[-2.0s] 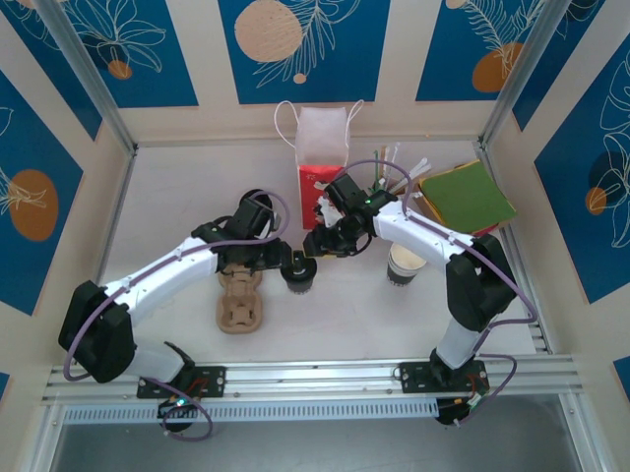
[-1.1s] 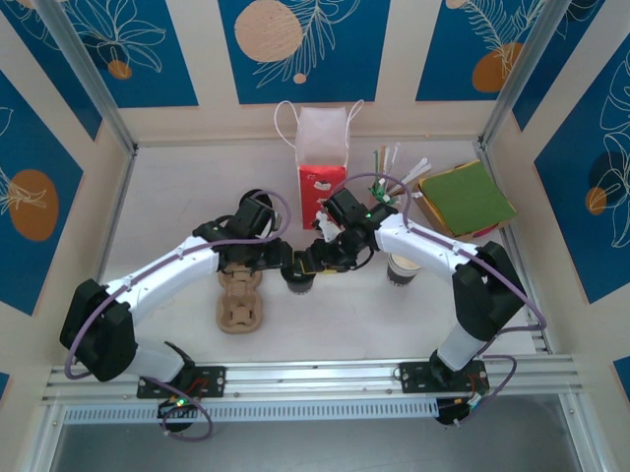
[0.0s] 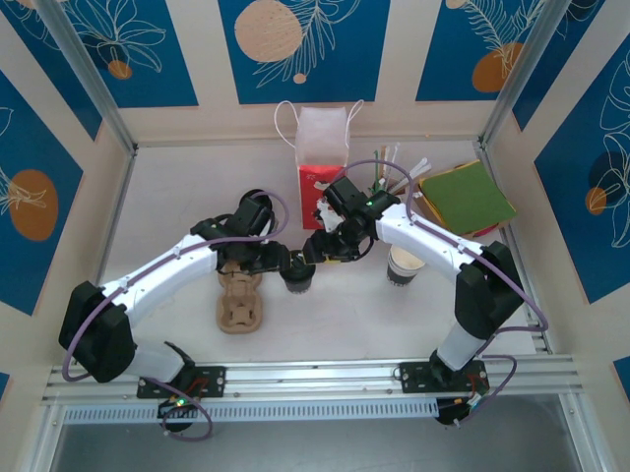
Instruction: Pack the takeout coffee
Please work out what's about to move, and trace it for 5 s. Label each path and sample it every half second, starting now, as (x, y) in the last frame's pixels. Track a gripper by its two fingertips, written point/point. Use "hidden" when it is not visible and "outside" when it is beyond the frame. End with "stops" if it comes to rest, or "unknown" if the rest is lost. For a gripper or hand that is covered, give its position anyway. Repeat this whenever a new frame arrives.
robot's left gripper: (273, 266)/(286, 265) (278, 267)/(287, 266) (277, 267)/(286, 266) (273, 263)/(289, 261) (255, 247)/(290, 243) (236, 231)/(273, 229) (214, 243)/(252, 243) (202, 279)/(236, 278) (207, 270)/(240, 268) (209, 266)/(242, 262) (209, 266)/(242, 262)
robot's right gripper: (309, 262)/(326, 261) (309, 267)/(322, 266) (309, 266)/(321, 266) (307, 260)/(324, 260) (314, 245)/(343, 241) (317, 240)/(353, 238) (299, 243)/(337, 239) (289, 245)/(328, 239) (331, 169)/(360, 170) (337, 150)/(356, 150) (342, 157)/(344, 157)

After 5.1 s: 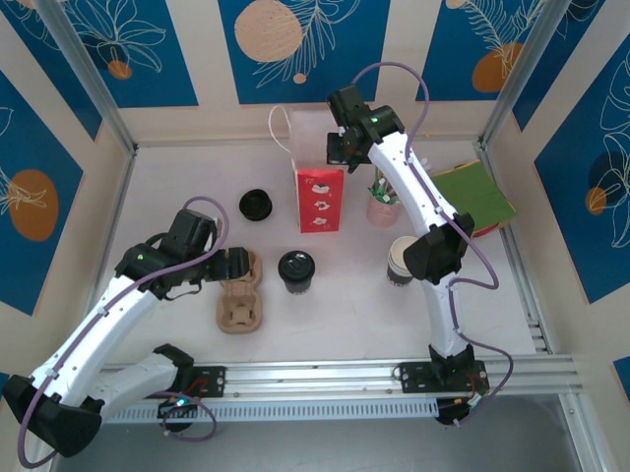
red paper bag: (318, 170) (321, 188) (335, 217) (342, 231) stops
robot's left gripper: (209, 266)/(242, 262) (209, 265)/(242, 262) (212, 266)/(245, 263) (213, 265)/(246, 263) (212, 265)/(245, 263) (198, 270)/(235, 264) (168, 290)/(207, 277) (148, 306)/(189, 291) (143, 316)/(184, 302) (147, 321)/(187, 308) (147, 322)/(187, 309)
robot's right gripper: (343, 157)/(344, 157) (348, 168)/(348, 168) (364, 202)/(364, 202) (374, 219)/(374, 219) (363, 222)/(387, 225) (358, 217)/(391, 217) (306, 228)/(345, 213) (227, 232)/(265, 215) (227, 260)/(252, 254) (232, 289)/(251, 287) (231, 300)/(250, 298)

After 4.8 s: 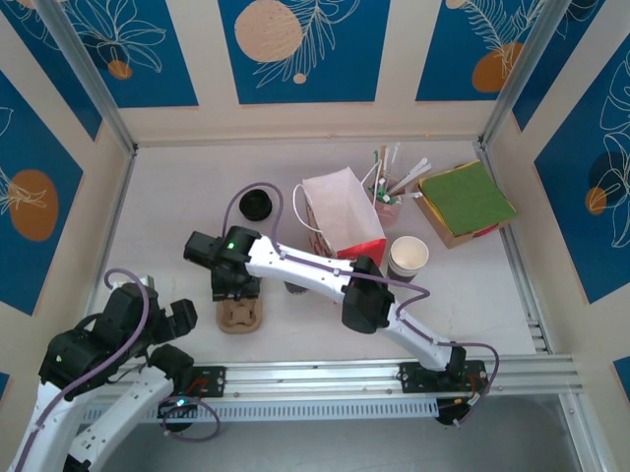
brown pulp cup carrier: (239, 290) (248, 287) (254, 285) stops
brown pulp cup carrier: (239, 292) (248, 289) (254, 287) stops
robot's left gripper: (147, 322)/(187, 309) (147, 322)/(187, 309) (147, 322)/(187, 309) (147, 323)/(187, 310) (147, 323)/(187, 310) (149, 323)/(188, 310) (149, 323)/(188, 310) (149, 323)/(189, 310) (150, 323)/(189, 310) (200, 319)/(225, 306) (231, 320)/(248, 306)
robot's right gripper: (227, 296)/(247, 294) (243, 301)/(262, 299) (255, 297)/(274, 292) (252, 290)/(269, 286) (248, 280)/(265, 276) (249, 283)/(266, 280) (252, 283)/(264, 281) (253, 283)/(264, 281) (249, 281)/(261, 278) stops

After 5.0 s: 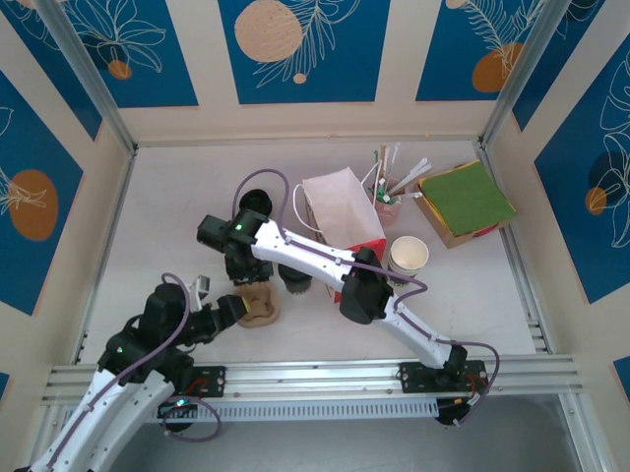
brown pulp cup carrier: (253, 283) (253, 283) (253, 282) (252, 280) (248, 273) (244, 250) (257, 218) (291, 196) (326, 174) (338, 186) (342, 203)
robot's left gripper: (231, 320)/(248, 306) (235, 320)/(252, 305) (238, 319)/(255, 304) (235, 321)/(254, 305) (212, 303)/(237, 289) (169, 293)/(201, 280) (169, 285)/(204, 272) (175, 273)/(210, 261) (186, 252)/(222, 244) (187, 246)/(224, 238) (187, 243)/(224, 236)
robot's right gripper: (248, 280)/(260, 278) (248, 281)/(259, 279) (248, 281)/(259, 279) (247, 281)/(258, 279) (244, 273)/(255, 271) (236, 251)/(248, 249) (244, 201)/(258, 198) (289, 155)/(305, 151) (328, 160)/(343, 156) (336, 188)/(349, 184) (338, 204)/(351, 200)

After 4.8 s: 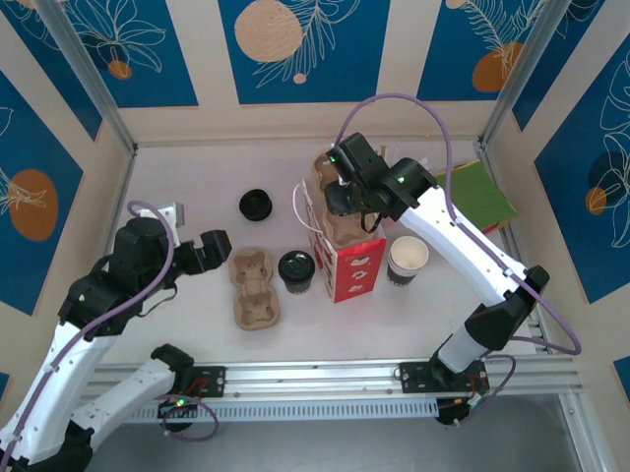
brown pulp cup carrier: (342, 199) (344, 209) (346, 220) (347, 226) (348, 231) (347, 234) (345, 238) (345, 242) (345, 245) (345, 248) (346, 251)
robot's right gripper: (336, 197)/(349, 194) (338, 210)/(350, 207) (340, 221)/(352, 218) (341, 228)/(353, 226) (342, 234)/(353, 231) (339, 237)/(351, 234) (338, 243)/(349, 240) (339, 249)/(350, 246) (339, 250)/(350, 248) stops

